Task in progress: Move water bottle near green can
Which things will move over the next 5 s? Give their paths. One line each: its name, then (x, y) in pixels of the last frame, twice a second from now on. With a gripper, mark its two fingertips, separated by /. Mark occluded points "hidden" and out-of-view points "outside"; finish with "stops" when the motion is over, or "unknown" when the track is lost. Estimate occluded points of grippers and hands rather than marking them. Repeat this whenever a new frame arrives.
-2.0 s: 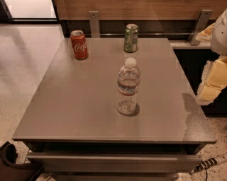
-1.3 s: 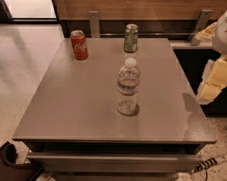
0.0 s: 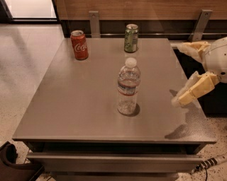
white robot gripper with yellow fingers: (174, 103)/(179, 47) (166, 106)/(170, 54) (159, 107)/(162, 59) (151, 107)/(154, 59) (145, 107)/(148, 58) (138, 109)/(140, 59) (132, 109)/(133, 59) (122, 99)/(123, 67) (117, 92)/(118, 72) (116, 91)/(117, 74) (116, 90)/(117, 74)

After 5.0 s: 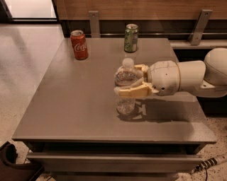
clear plastic water bottle: (126, 88) (135, 67) (143, 46) (147, 38) (152, 30) (155, 26) (156, 33) (154, 38) (154, 40) stops
white robot gripper with yellow fingers: (116, 90)/(117, 74) (125, 69)/(126, 55) (133, 46)/(135, 34) (138, 37)/(140, 27) (143, 28)/(145, 20) (146, 24)/(149, 16) (147, 29)/(150, 21) (146, 34)/(149, 28) (146, 36)/(149, 30) stops

